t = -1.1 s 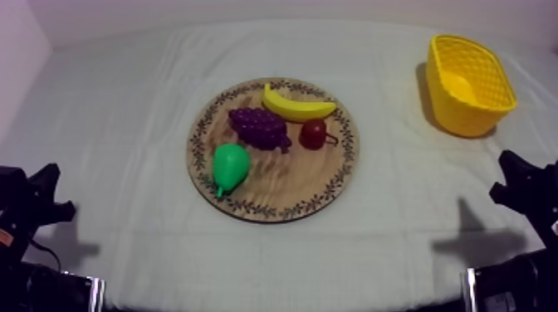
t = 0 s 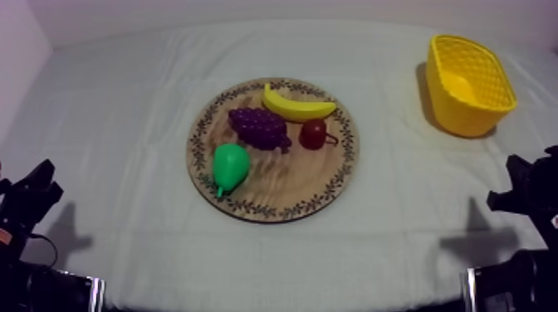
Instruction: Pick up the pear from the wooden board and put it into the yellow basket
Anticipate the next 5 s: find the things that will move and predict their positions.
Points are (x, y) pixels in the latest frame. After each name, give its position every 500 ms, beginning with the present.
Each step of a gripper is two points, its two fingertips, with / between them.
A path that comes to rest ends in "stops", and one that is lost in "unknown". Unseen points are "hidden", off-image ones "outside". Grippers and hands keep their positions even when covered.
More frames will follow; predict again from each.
robot's right gripper: (518, 159)/(518, 159) (521, 159)/(521, 159) (518, 160)/(519, 160) (514, 161)/(515, 161) (533, 101)/(533, 101) (506, 0)/(506, 0) outside (307, 44)/(309, 44) (269, 84)/(324, 76) (243, 119)/(304, 105) (214, 149)/(275, 131)

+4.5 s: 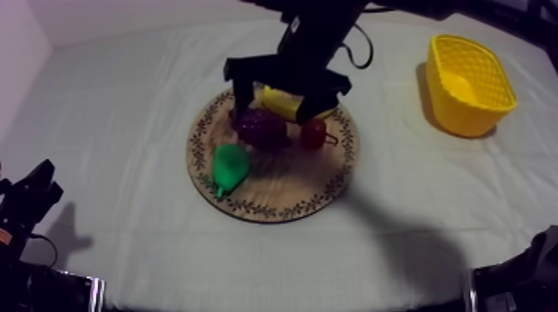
green pear: (230, 167) (230, 167) (230, 167) (232, 167) (235, 167) (254, 153) (343, 81) (432, 10) (448, 50) (462, 86) (465, 97)
robot's right gripper: (243, 119)/(304, 105) (214, 149)/(275, 131) (213, 163)/(270, 147) (205, 170)/(261, 154) (210, 167)/(257, 153) (226, 154)/(265, 143) (295, 47)/(335, 45) (423, 5)/(456, 13) (452, 48)/(482, 56) (459, 41)/(500, 52) (508, 39)/(526, 44)

